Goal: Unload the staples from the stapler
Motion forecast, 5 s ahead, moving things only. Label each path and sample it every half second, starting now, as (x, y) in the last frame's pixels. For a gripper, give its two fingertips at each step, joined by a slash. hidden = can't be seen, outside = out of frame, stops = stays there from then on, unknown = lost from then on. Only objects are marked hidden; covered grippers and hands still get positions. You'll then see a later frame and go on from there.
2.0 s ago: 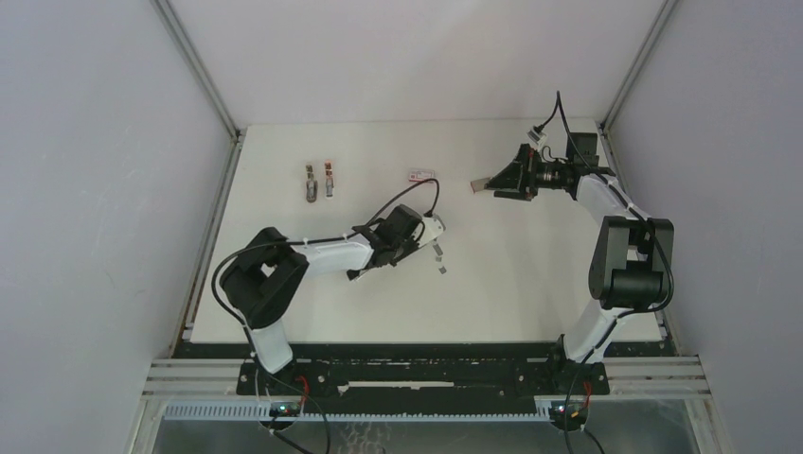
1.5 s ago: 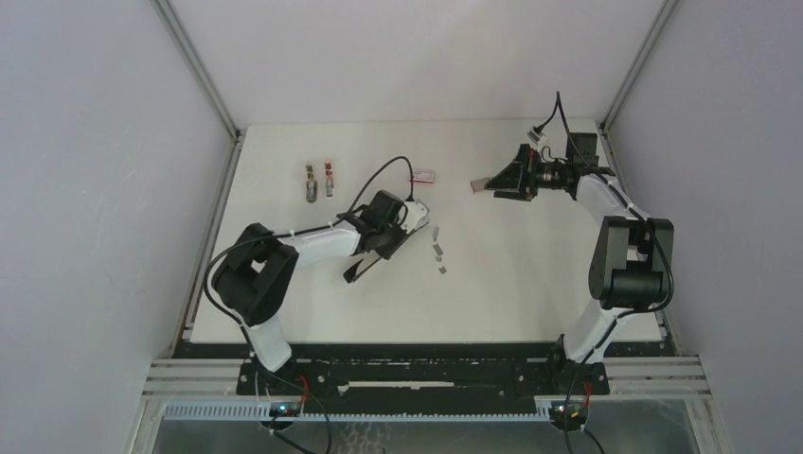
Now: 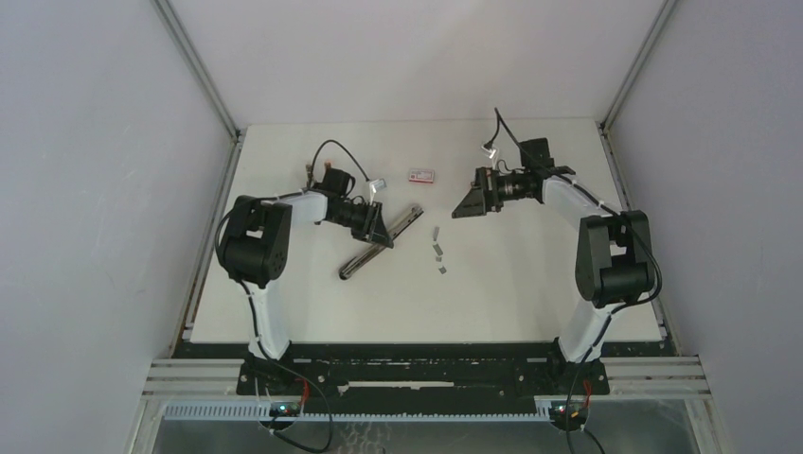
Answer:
black and beige stapler: (381, 242) (395, 254) (395, 255) (395, 255) (395, 255) (394, 252) (402, 248) (406, 232) (403, 220) stops
silver staple strip: (438, 250) (438, 250) (438, 250) (438, 250) (438, 250) (438, 250) (438, 250) (438, 180) (436, 142) stops
short staple piece: (439, 258) (439, 258) (439, 258) (439, 258) (439, 258) (439, 258) (439, 258) (474, 178) (506, 141) (511, 147) (511, 147)
short staple piece: (443, 270) (443, 270) (443, 270) (443, 270) (443, 270) (443, 270) (443, 270) hidden (512, 204) stops
robot's left gripper: (389, 244)/(393, 245) (385, 242)/(395, 242) (378, 222)/(392, 228) (388, 236)/(399, 242) (394, 246)/(398, 249) (396, 246)/(396, 246) (393, 243)/(393, 243) (390, 241)/(391, 241) (386, 239)/(388, 238) (375, 236)/(385, 236) (363, 222)/(383, 228)
robot's right gripper: (453, 214)/(462, 211) (439, 233)/(447, 209) (442, 235)/(450, 206) (450, 227)/(460, 199) (452, 226)/(462, 197) (451, 226)/(461, 198) (440, 236)/(448, 209) (436, 242)/(443, 216) (446, 232)/(454, 206) (458, 220)/(468, 195) (459, 218)/(472, 194)

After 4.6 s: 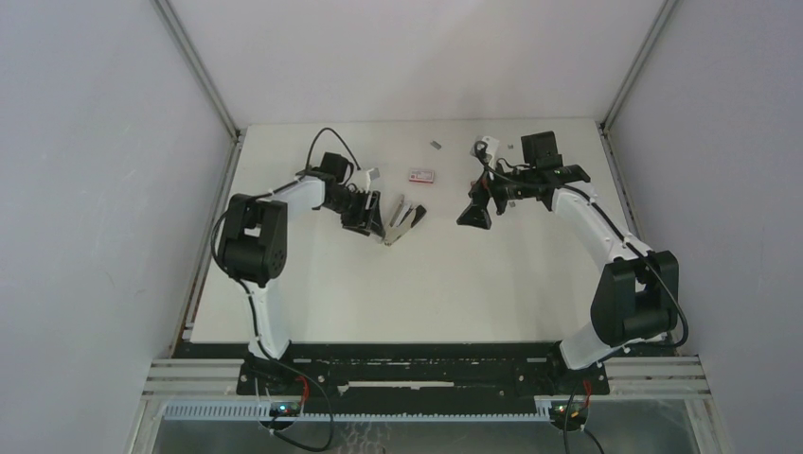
black and beige stapler: (403, 219) (403, 219) (403, 220) (403, 222) (403, 224) (401, 234) (394, 255) stops
robot's left gripper: (371, 234)/(384, 235) (372, 220)/(391, 231) (408, 206)/(424, 223) (409, 212)/(422, 226) (414, 219)/(418, 224) (416, 237)/(417, 238) (401, 252)/(401, 254) stops
robot's right gripper: (458, 220)/(468, 195) (462, 214)/(476, 190) (487, 196)/(506, 177) (490, 194)/(508, 175) (490, 195)/(506, 175) (486, 198)/(501, 178) (460, 219)/(467, 201) (448, 222)/(452, 210) (431, 236)/(432, 229) (439, 243)/(435, 234) (430, 256)/(426, 245)

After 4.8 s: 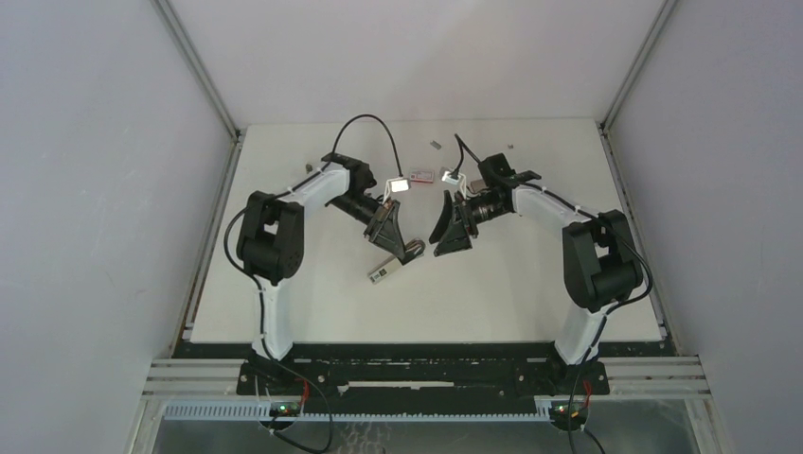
silver staple strip: hidden hidden hidden (420, 272) (434, 293) stops
robot's right gripper: (433, 252)/(429, 241) (428, 258)/(425, 247) (426, 263)/(422, 251) (425, 268)/(420, 257) (429, 260)/(426, 250) (432, 241)/(435, 238) (428, 244)/(429, 244) (426, 245)/(425, 246) (424, 248)/(422, 249) stops

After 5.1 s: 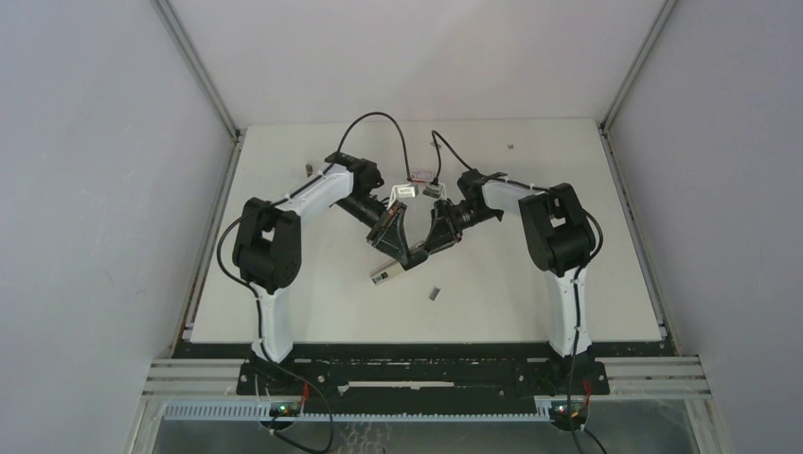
black and beige stapler: (400, 263) (401, 265) (404, 268) (414, 257) (423, 243) (423, 242) (423, 239) (415, 245) (413, 250) stops
robot's left gripper: (409, 260)/(409, 262) (409, 261)/(408, 262) (404, 243)/(403, 254) (411, 217)/(426, 241) (432, 220)/(443, 242) (436, 229)/(438, 232) (409, 222)/(412, 228) (367, 253)/(371, 259) (353, 262)/(363, 277) (374, 253)/(387, 278) (402, 239)/(414, 261)
robot's right gripper: (421, 252)/(419, 255) (418, 255)/(417, 256) (421, 251)/(421, 252) (429, 241)/(431, 243) (436, 231)/(439, 234) (437, 231)/(439, 234) (443, 227)/(445, 230) (448, 224)/(451, 227) stops

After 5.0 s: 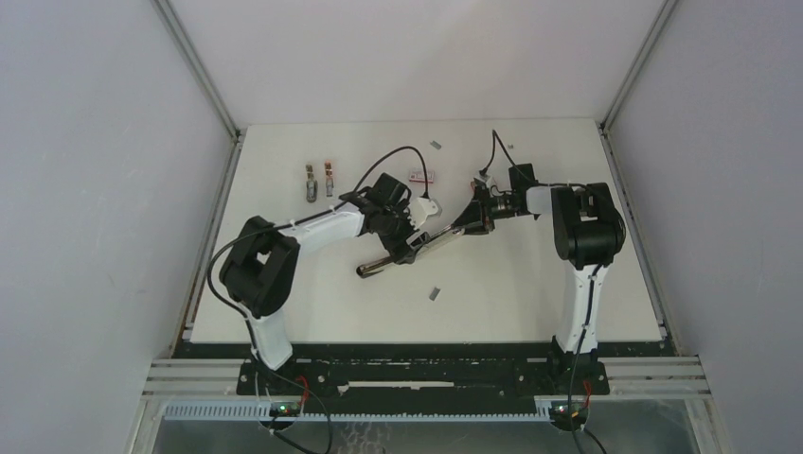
black and beige stapler: (410, 250) (413, 252) (413, 251) (410, 252) (364, 248) (332, 243) (310, 249) (290, 256) (279, 258) (277, 239) (277, 208)
robot's left gripper: (402, 239)/(414, 261) (408, 243)/(418, 261) (416, 243)/(422, 254) (415, 246)/(418, 252) (370, 241)/(374, 245) (336, 232)/(341, 235) (313, 238)/(319, 240) (293, 245)/(299, 247) (279, 251)/(285, 253) (277, 230)/(283, 231) (278, 199)/(284, 199)
robot's right gripper: (453, 226)/(455, 231) (453, 228)/(459, 234) (456, 225)/(465, 231) (463, 218)/(472, 224) (465, 213)/(475, 219) stops

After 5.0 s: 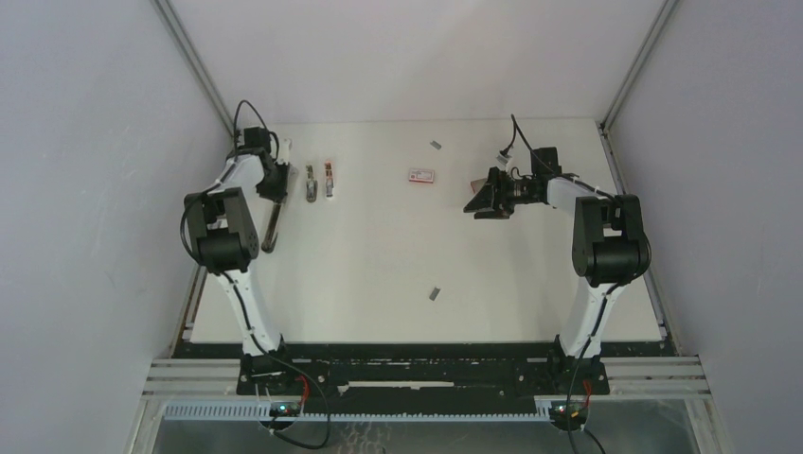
robot's left gripper: (278, 200)/(283, 200) (279, 193)/(285, 194) (268, 194)/(292, 194) (246, 169)/(280, 170) (262, 207)/(295, 214) (282, 231)/(310, 245) (291, 229)/(316, 248) stops
robot's right gripper: (466, 209)/(475, 215) (468, 207)/(477, 213) (469, 200)/(484, 205) (487, 173)/(512, 170) (505, 138)/(533, 133) (512, 138)/(534, 133) (465, 136)/(485, 121) (450, 138)/(467, 120) (444, 139)/(458, 117) (439, 142)/(451, 118) (433, 148)/(445, 123)

